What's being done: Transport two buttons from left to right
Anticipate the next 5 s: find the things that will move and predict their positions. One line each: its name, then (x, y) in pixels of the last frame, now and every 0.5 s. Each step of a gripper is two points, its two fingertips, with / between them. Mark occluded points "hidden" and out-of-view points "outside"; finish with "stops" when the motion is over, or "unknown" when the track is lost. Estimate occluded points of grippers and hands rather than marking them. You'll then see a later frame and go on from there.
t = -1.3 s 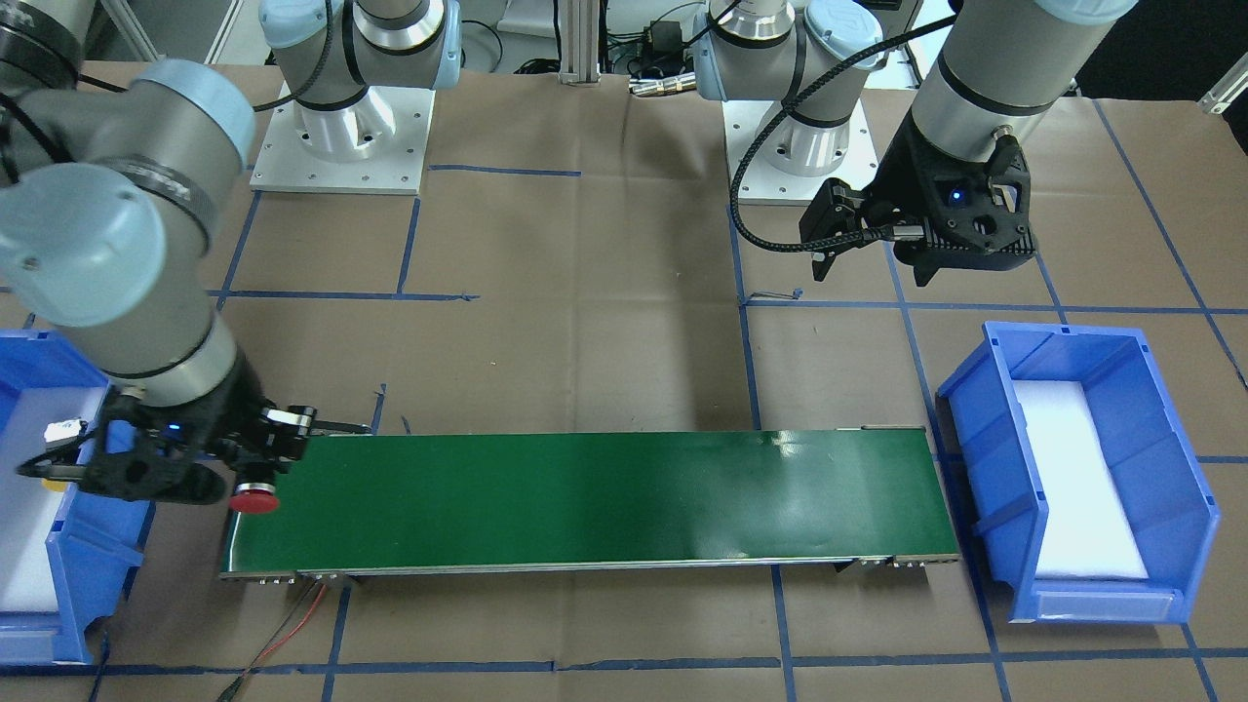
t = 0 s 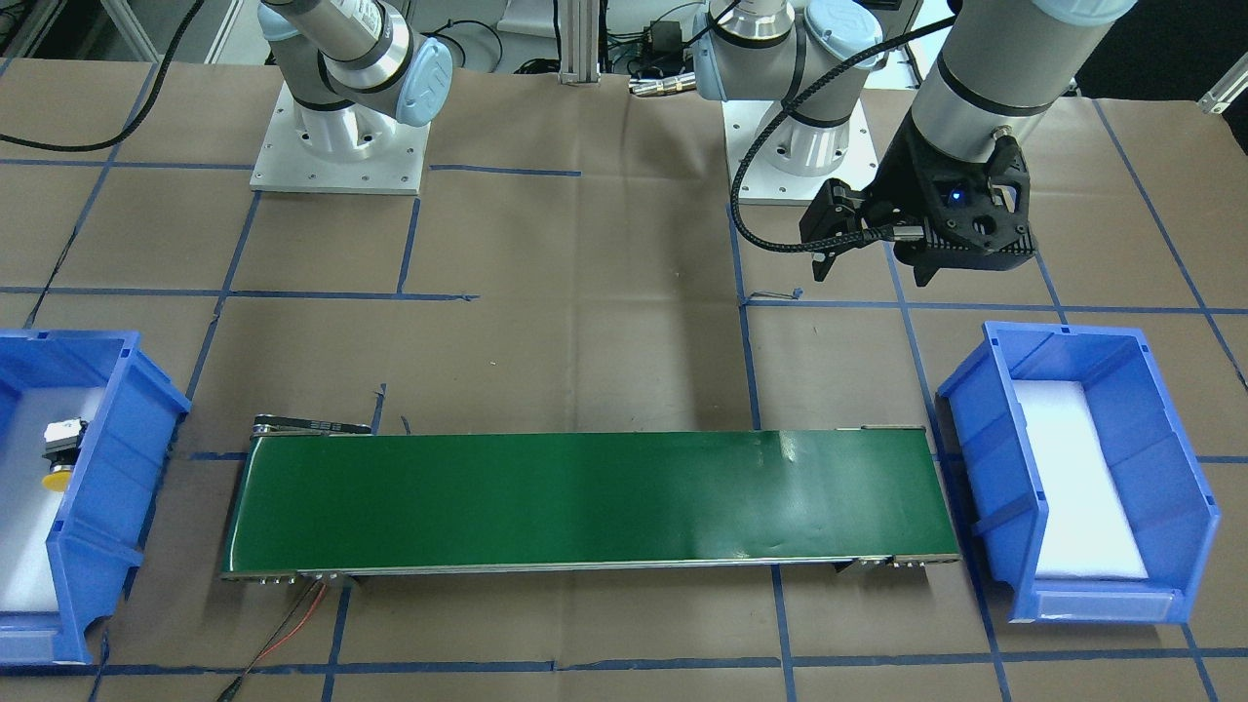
robot's right gripper: outside (9, 541)/outside (30, 547)/outside (40, 544)/outside outside outside (206, 299)/(115, 290) (338, 254)/(245, 248) (363, 243)/(266, 238) stops

